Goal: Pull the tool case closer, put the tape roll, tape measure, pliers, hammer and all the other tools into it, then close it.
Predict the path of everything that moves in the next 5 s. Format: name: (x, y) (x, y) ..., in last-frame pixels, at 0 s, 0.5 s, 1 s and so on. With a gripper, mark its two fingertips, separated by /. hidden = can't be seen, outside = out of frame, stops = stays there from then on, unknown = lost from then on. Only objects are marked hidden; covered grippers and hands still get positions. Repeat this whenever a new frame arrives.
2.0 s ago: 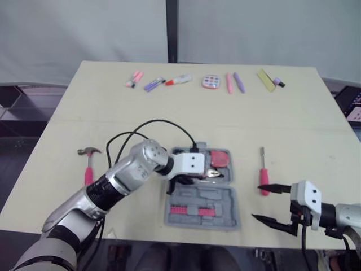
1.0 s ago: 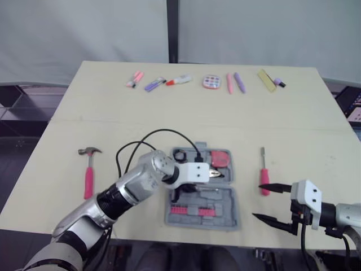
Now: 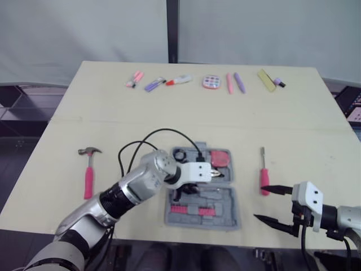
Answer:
clear tester screwdriver: (201, 190) (198, 187) (195, 184) stops
left gripper: (198, 188)/(198, 192) (201, 180)/(201, 183) (204, 172)/(204, 174) (199, 176)/(199, 178) (198, 181)/(198, 183) (196, 182)/(196, 184) (197, 183)/(197, 186) (197, 180)/(197, 183) (190, 157)/(190, 159) (146, 183)/(146, 185) (138, 206)/(138, 208)
right gripper: (260, 188)/(253, 215) (260, 186)/(253, 213) (260, 185)/(253, 211) (260, 186)/(253, 212) (261, 188)/(253, 214) (262, 188)/(254, 214) (263, 188)/(255, 214) (264, 187)/(255, 213) (262, 182)/(253, 209) (254, 190)/(245, 216) (252, 202)/(243, 229)

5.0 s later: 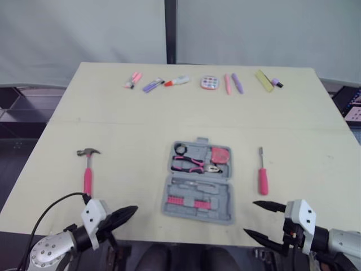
pink-handled hammer: (89, 172) (89, 172) (89, 172) (89, 172) (89, 172) (89, 172) (89, 172) (89, 172) (90, 172) (91, 172) (115, 171)
left gripper: (138, 206)/(138, 208) (116, 195)/(127, 196) (95, 184)/(117, 183) (81, 175)/(109, 173) (79, 170)/(105, 168) (77, 164)/(101, 163) (80, 162)/(102, 161) (82, 160)/(103, 158) (86, 159)/(99, 158) (90, 158)/(95, 159) (124, 161)/(127, 163)
right gripper: (252, 202)/(243, 229) (254, 198)/(245, 224) (256, 193)/(247, 220) (256, 188)/(248, 215) (253, 183)/(245, 211) (251, 178)/(243, 206) (252, 179)/(244, 207) stops

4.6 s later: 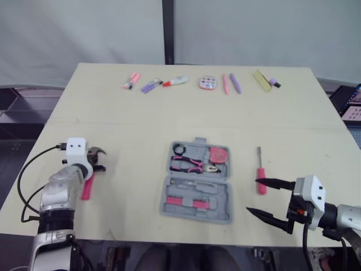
pink-handled hammer: (90, 172) (119, 171) (148, 170) (180, 173) (193, 185) (197, 190) (201, 193) stops
left gripper: (90, 159)/(95, 159) (129, 161)/(132, 163) (169, 164)/(169, 167) (202, 171)/(202, 175) (212, 184)/(212, 189) (217, 190)/(217, 195) (221, 193)/(221, 198) (227, 188)/(227, 196) (231, 173)/(231, 179) (223, 167)/(223, 169) (209, 181)/(209, 183)
right gripper: (254, 180)/(246, 207) (254, 181)/(245, 208) (253, 181)/(245, 209) (254, 184)/(247, 212) (256, 187)/(249, 215) (257, 189)/(249, 217) (257, 190)/(249, 218) (258, 189)/(250, 217) (258, 187)/(250, 215) stops

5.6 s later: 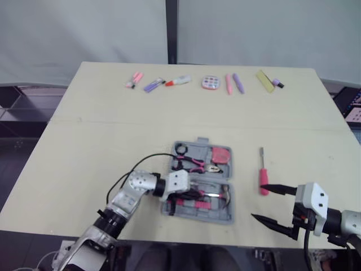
left gripper: (202, 195)/(202, 197) (202, 194)/(202, 196) (205, 189)/(205, 192) (204, 191)/(204, 193) (204, 191)/(204, 193) (205, 192)/(205, 194) (205, 193)/(205, 195) (205, 194)/(205, 196) (204, 194)/(204, 196) (180, 176)/(180, 178) (147, 179)/(152, 195)
right gripper: (259, 186)/(250, 213) (260, 186)/(250, 213) (260, 185)/(251, 212) (260, 185)/(251, 213) (260, 186)/(251, 214) (262, 187)/(252, 214) (264, 186)/(253, 213) (264, 187)/(254, 214) (263, 186)/(253, 213) (260, 184)/(250, 211) (253, 189)/(244, 217)

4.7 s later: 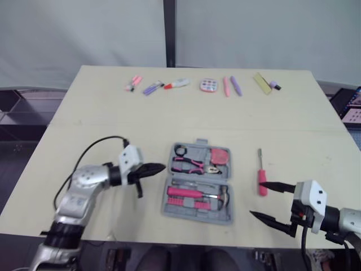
pink-handled screwdriver: (262, 173) (263, 173) (263, 173) (263, 173) (263, 173) (263, 173) (263, 173) (262, 172) (259, 170) (258, 168) (257, 167)
left gripper: (166, 165)/(166, 168) (134, 187)/(143, 214) (143, 183)/(151, 212) (149, 180)/(156, 211) (145, 180)/(153, 210) (142, 180)/(150, 210) (141, 182)/(149, 211) (141, 183)/(149, 212) (141, 186)/(149, 214) (141, 189)/(149, 218) (141, 192)/(149, 222)
right gripper: (258, 183)/(249, 211) (249, 193)/(240, 220) (264, 181)/(248, 198) (276, 172)/(254, 180) (276, 167)/(254, 176) (278, 161)/(258, 173) (279, 157)/(261, 172) (279, 158)/(261, 170) (278, 164)/(259, 155) (277, 171)/(257, 154) (274, 175)/(252, 165)

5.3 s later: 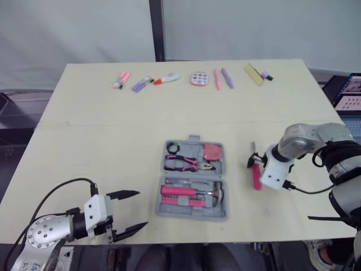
pink-handled screwdriver: (256, 167) (258, 167) (259, 167) (262, 154) (270, 162) (276, 171) (270, 175) (262, 178) (259, 181) stops
left gripper: (140, 193)/(148, 222) (139, 194)/(147, 223) (139, 194)/(147, 223) (140, 189)/(149, 218) (144, 184)/(151, 213) (146, 179)/(153, 209) (146, 180)/(153, 209) (147, 182)/(153, 212) (148, 182)/(153, 211) (149, 180)/(154, 209) (151, 178)/(155, 207)
right gripper: (270, 174)/(248, 168) (262, 170)/(254, 171) (261, 170)/(254, 170) (262, 158)/(257, 155) (268, 162)/(264, 163) (272, 166)/(270, 171) (268, 168)/(263, 171) (262, 171)/(256, 173) (263, 176)/(253, 178) (269, 181)/(254, 182) (274, 185)/(254, 186)

